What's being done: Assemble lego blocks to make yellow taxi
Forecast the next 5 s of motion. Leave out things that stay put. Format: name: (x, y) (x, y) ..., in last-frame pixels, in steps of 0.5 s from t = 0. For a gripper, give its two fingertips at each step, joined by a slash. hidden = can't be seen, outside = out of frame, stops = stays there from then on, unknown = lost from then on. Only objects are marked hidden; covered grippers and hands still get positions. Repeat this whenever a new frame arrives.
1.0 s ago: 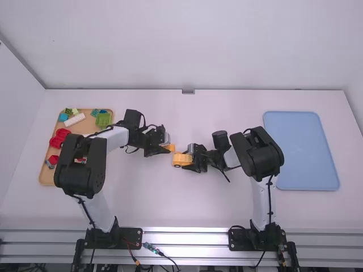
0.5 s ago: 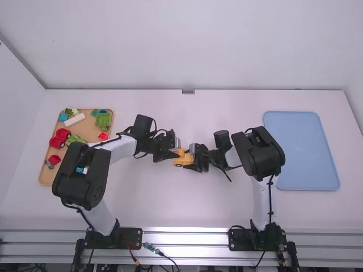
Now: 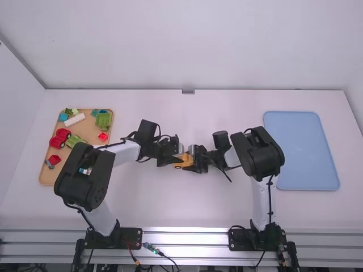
yellow toy car base: (184, 162) (183, 162) (184, 163) (185, 162) (185, 162) (185, 162) (183, 162) (182, 162) (180, 163) (187, 156) (233, 144)
yellow lego brick: (182, 157) (182, 158) (183, 159) (184, 159) (185, 159) (184, 159) (183, 160) (182, 159) (178, 161) (185, 154) (232, 141)
robot's left gripper: (183, 154)/(183, 160) (183, 154)/(183, 161) (185, 156)/(185, 162) (186, 156)/(186, 162) (188, 156)/(189, 162) (188, 153)/(189, 165) (166, 136)/(172, 157) (162, 138)/(168, 158) (150, 132)/(159, 150) (147, 132)/(158, 149) (141, 137)/(156, 151)
robot's right gripper: (183, 167)/(183, 155) (183, 168)/(182, 156) (183, 169)/(182, 156) (183, 169)/(182, 157) (184, 168)/(184, 156) (184, 168)/(184, 156) (183, 168)/(182, 156) (182, 169)/(182, 150) (176, 171)/(175, 157) (179, 163)/(180, 152) (225, 131)/(234, 123)

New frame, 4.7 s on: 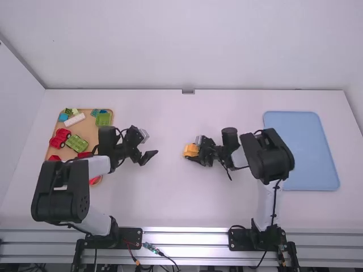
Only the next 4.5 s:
yellow toy car base: (192, 151) (260, 139) (287, 142) (288, 152) hidden hidden (289, 156) stops
yellow lego brick: (191, 148) (260, 137) (288, 139) (289, 149) hidden hidden (293, 154) stops
robot's left gripper: (145, 135)/(157, 151) (141, 137)/(156, 151) (141, 137)/(156, 149) (141, 137)/(156, 148) (139, 128)/(158, 136) (123, 112)/(147, 118) (113, 107)/(139, 112) (111, 140)/(129, 141) (119, 165)/(127, 166) (118, 158)/(120, 158)
robot's right gripper: (189, 155)/(192, 144) (258, 129)/(270, 124) (285, 145)/(298, 145) (278, 150)/(299, 151) (274, 131)/(298, 131) (247, 118)/(272, 112) (243, 110)/(269, 103) (249, 138)/(267, 138) (249, 168)/(258, 168) (256, 161)/(258, 161)

